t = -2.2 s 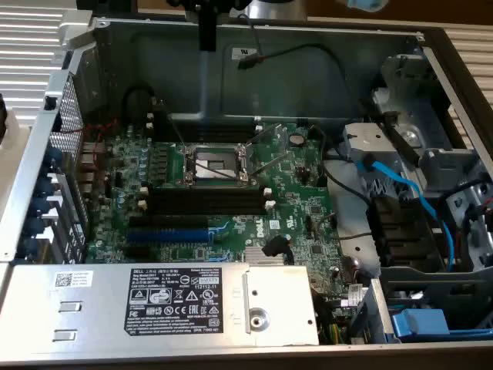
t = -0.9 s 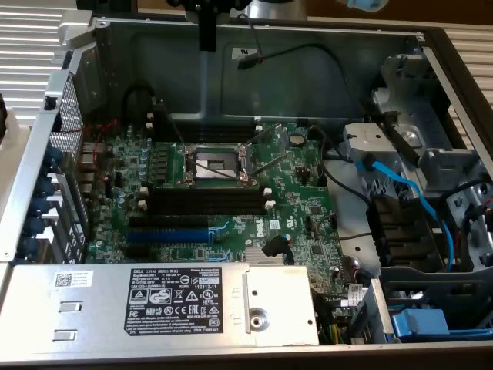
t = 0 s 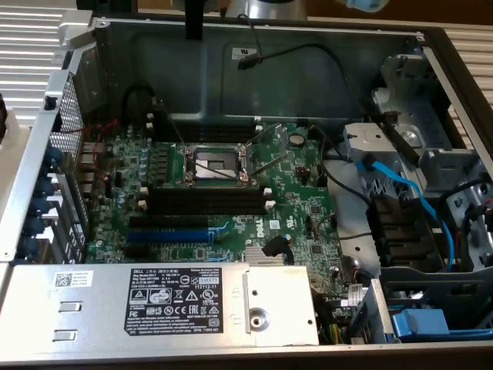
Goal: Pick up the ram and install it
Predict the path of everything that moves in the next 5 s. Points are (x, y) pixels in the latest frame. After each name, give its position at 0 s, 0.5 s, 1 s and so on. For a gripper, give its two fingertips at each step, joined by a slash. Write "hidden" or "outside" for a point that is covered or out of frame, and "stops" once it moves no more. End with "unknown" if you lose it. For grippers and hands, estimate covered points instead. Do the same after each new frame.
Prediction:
gripper: (194, 34)/(194, 34) (168, 30)/(168, 30) (142, 26)/(142, 26) (115, 24)/(115, 24) (92, 26)/(91, 26) (75, 28)/(74, 28) (66, 29)/(65, 29) (58, 29)/(57, 29) (30, 29)/(30, 29) (1, 29)/(1, 29) outside

